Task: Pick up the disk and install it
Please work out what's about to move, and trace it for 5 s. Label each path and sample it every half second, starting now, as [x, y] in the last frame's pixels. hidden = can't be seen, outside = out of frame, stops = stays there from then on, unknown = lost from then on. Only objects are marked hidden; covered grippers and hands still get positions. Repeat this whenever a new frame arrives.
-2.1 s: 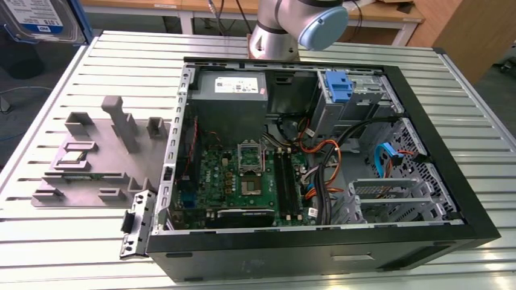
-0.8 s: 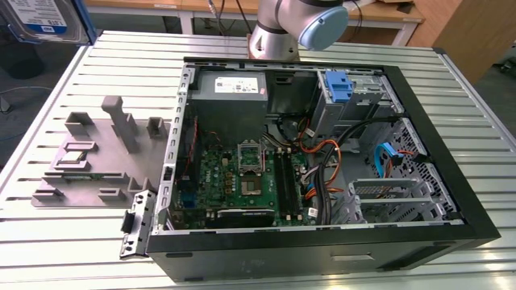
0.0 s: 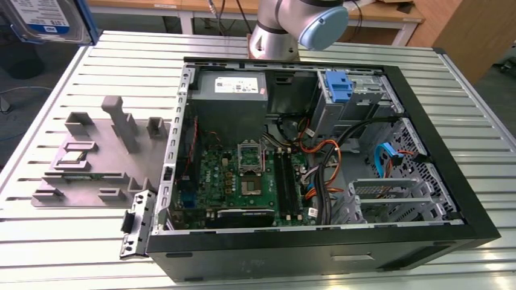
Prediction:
hard disk in blue caddy: [44, 10] [46, 10] [48, 10] [50, 10] [51, 10] [52, 10] [54, 10] [55, 10] [57, 10] stops

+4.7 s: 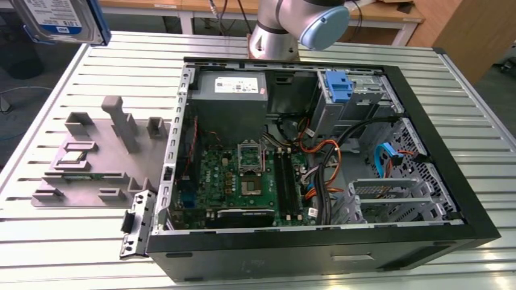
hard disk in blue caddy: [59, 10] [61, 10] [62, 10] [64, 10] [65, 10] [67, 10] [68, 10] [70, 10] stops

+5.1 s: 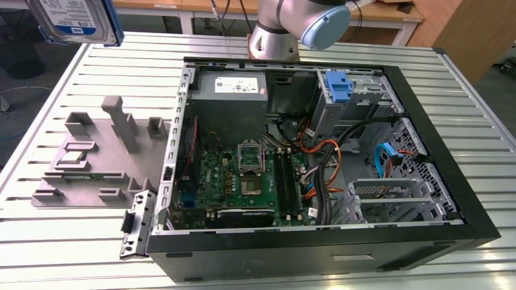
hard disk in blue caddy: [74, 10] [76, 10] [77, 10] [78, 10] [80, 10] [81, 10] [82, 10] [83, 10] stops

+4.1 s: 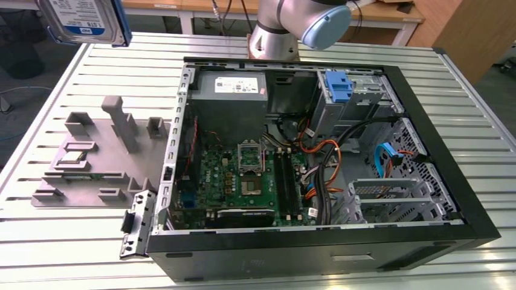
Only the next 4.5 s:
hard disk in blue caddy: [85, 10] [86, 11] [88, 11] [89, 11] [91, 11] [93, 11] [95, 11] [97, 11] [100, 11] [103, 11]

